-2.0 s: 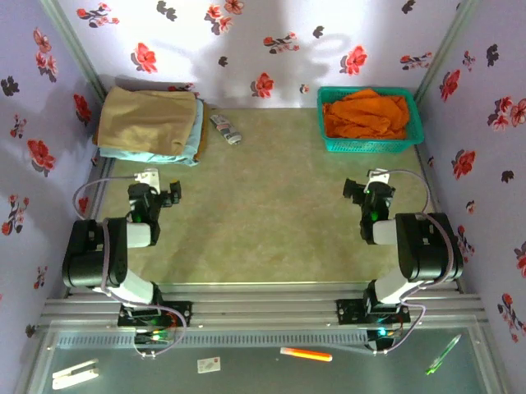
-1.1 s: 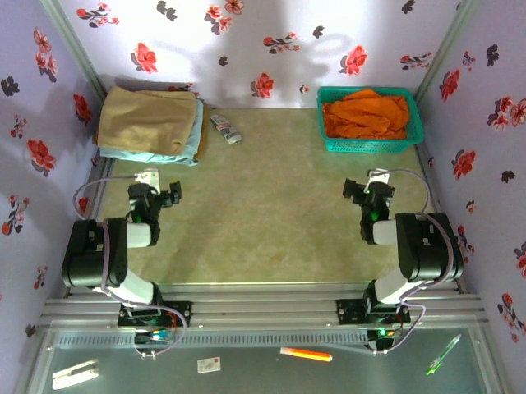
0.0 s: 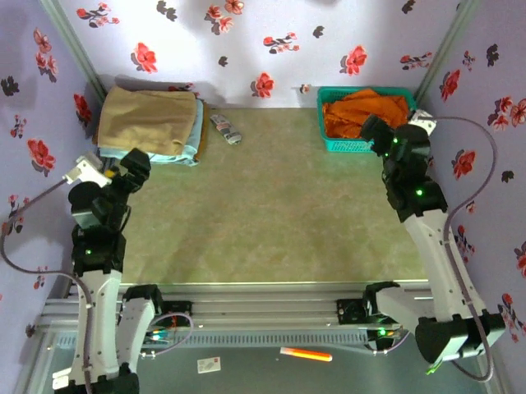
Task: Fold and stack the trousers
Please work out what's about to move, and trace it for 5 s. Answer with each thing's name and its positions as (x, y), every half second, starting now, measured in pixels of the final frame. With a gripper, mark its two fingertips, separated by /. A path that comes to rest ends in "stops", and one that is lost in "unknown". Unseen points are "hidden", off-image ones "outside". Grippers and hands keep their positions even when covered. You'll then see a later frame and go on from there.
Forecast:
orange trousers: (365, 116) (365, 116) (365, 116) (365, 116) (360, 107) (328, 89) (267, 197) (269, 205) (267, 204) (263, 201) (259, 202)
robot's left gripper: (117, 166)/(137, 149) (158, 204)/(172, 186) (165, 206)/(180, 188) (167, 203)/(180, 187) (173, 198)/(186, 185) (169, 194)/(181, 187) (151, 208)/(170, 193) (167, 238)/(186, 220) (175, 252)/(182, 244) (176, 239)/(176, 239) (173, 215)/(173, 214)
robot's right gripper: (376, 120)/(405, 138) (374, 114)/(400, 128) (374, 123)/(398, 134) (377, 128)/(378, 129) (368, 87)/(371, 89) (327, 39)/(331, 39) (249, 167)/(273, 157) (324, 166)/(350, 175) (337, 164)/(359, 177) (341, 161)/(341, 162) (344, 114)/(345, 114)

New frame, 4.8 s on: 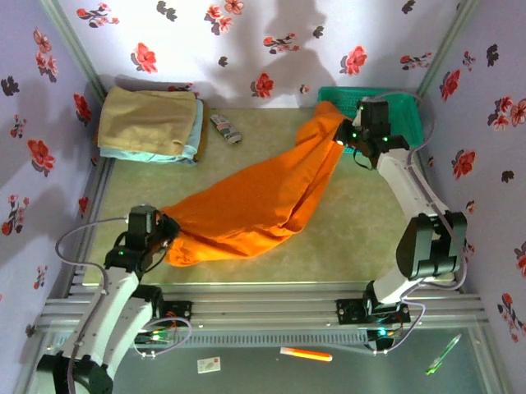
orange trousers: (258, 199) (261, 206) (264, 213) (267, 220) (260, 225) (260, 227) (260, 227) (259, 227) (260, 233) (262, 238) (262, 239)
robot's left gripper: (174, 224)/(174, 224) (166, 197)/(166, 197) (159, 197)/(159, 196) (140, 198)/(159, 178) (152, 233)/(172, 212) (147, 214)/(166, 192) (140, 208)/(149, 194) (127, 202)/(142, 180) (144, 195)/(158, 178) (156, 217)/(167, 204) (162, 220)/(162, 219)
robot's right gripper: (341, 132)/(341, 132) (362, 111)/(363, 111) (370, 168)/(371, 168) (350, 160)/(366, 166) (341, 198)/(363, 206) (331, 173)/(348, 183) (308, 160)/(324, 168) (290, 160)/(304, 164) (301, 213)/(311, 216) (286, 181)/(305, 184) (264, 215)/(282, 213)

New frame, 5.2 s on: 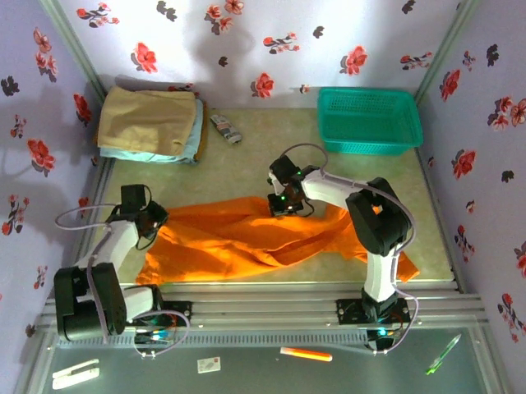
orange trousers: (262, 240) (260, 230) (258, 218) (256, 209) (254, 210) (254, 210) (254, 210) (254, 210) (254, 210) (255, 209) (255, 205)
robot's left gripper: (161, 219)/(162, 218) (161, 188)/(161, 187) (162, 123)/(163, 122) (136, 217)/(151, 197) (137, 217)/(155, 194) (161, 197)/(173, 185) (183, 191)/(189, 187) (179, 184)/(179, 184) (172, 190)/(182, 181) (188, 189)/(191, 187) (180, 168)/(180, 168)
robot's right gripper: (274, 214)/(276, 214) (282, 174)/(283, 174) (299, 108)/(299, 108) (282, 259)/(297, 251) (237, 197)/(258, 187) (246, 192)/(263, 186) (327, 175)/(348, 182) (321, 183)/(334, 189) (312, 184)/(327, 191) (313, 186)/(324, 192) (322, 184)/(323, 184)

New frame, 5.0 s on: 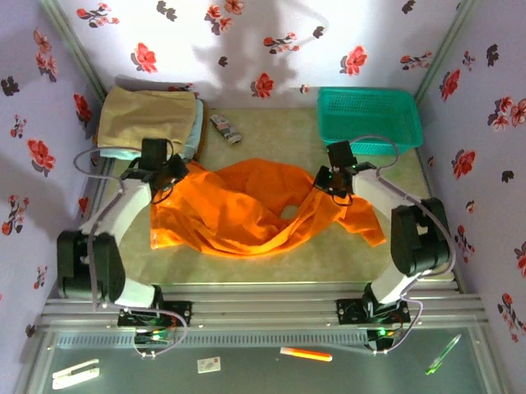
orange trousers: (256, 208) (251, 173) (251, 169) (257, 216) (258, 225) (258, 225) (258, 222) (264, 223) (277, 229) (277, 229) (271, 226)
robot's left gripper: (181, 170)/(181, 170) (151, 122)/(151, 122) (138, 140)/(138, 140) (157, 212)/(169, 201) (188, 212)/(198, 198) (186, 218)/(195, 205) (176, 213)/(183, 199) (170, 220)/(177, 206) (178, 213)/(189, 199) (188, 222)/(202, 207) (175, 215)/(188, 199)
robot's right gripper: (321, 185)/(322, 186) (330, 122)/(330, 122) (359, 139)/(360, 139) (361, 212)/(378, 223) (342, 182)/(360, 194) (359, 187)/(362, 189) (398, 171)/(399, 172) (430, 205)/(433, 208) (392, 200)/(409, 216) (361, 214)/(374, 228) (335, 180)/(348, 191)

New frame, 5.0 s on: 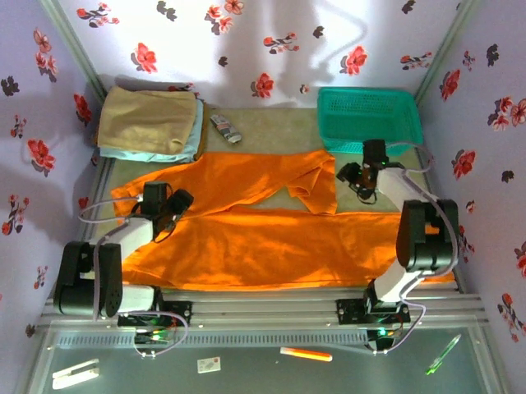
robot's left gripper: (175, 214)/(187, 198) (171, 214)/(185, 198) (174, 209)/(187, 193) (188, 206)/(202, 193) (189, 207)/(203, 194) (187, 206)/(200, 193) (193, 214)/(207, 202) (262, 205)/(282, 201) (264, 204)/(274, 202) (265, 202)/(265, 202) (271, 200)/(288, 200)
robot's right gripper: (342, 179)/(356, 190) (330, 195)/(330, 195) (357, 142)/(357, 143) (407, 188)/(407, 189) (380, 137)/(380, 137) (396, 181)/(399, 183) (392, 197)/(410, 212) (375, 200)/(390, 221) (376, 211)/(383, 225) (384, 206)/(384, 207) (385, 198)/(385, 198)

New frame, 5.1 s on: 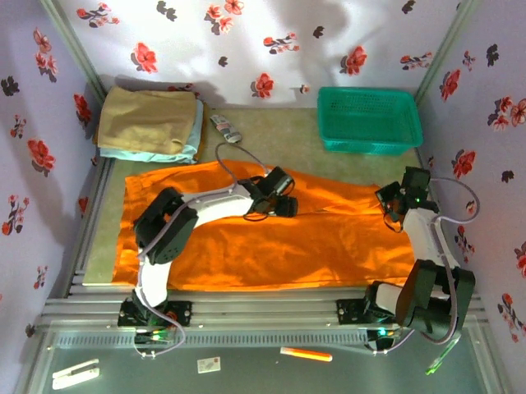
orange trousers: (279, 231) (278, 227) (278, 222) (279, 222) (281, 227) (275, 227) (255, 227) stops
robot's left gripper: (272, 206)/(291, 208) (272, 204)/(272, 204) (263, 158)/(263, 158) (263, 206)/(269, 208) (225, 197)/(251, 195) (203, 204)/(224, 193) (170, 211)/(189, 195) (171, 204)/(190, 187) (175, 206)/(194, 190) (176, 204)/(197, 187) (180, 209)/(199, 192)
robot's right gripper: (384, 198)/(384, 199) (383, 198)/(383, 199) (386, 144)/(386, 144) (374, 207)/(382, 219) (386, 192)/(397, 209) (359, 192)/(370, 206) (336, 180)/(348, 193) (354, 185)/(354, 186) (357, 176)/(358, 176) (354, 183)/(355, 183) (307, 189)/(307, 189)

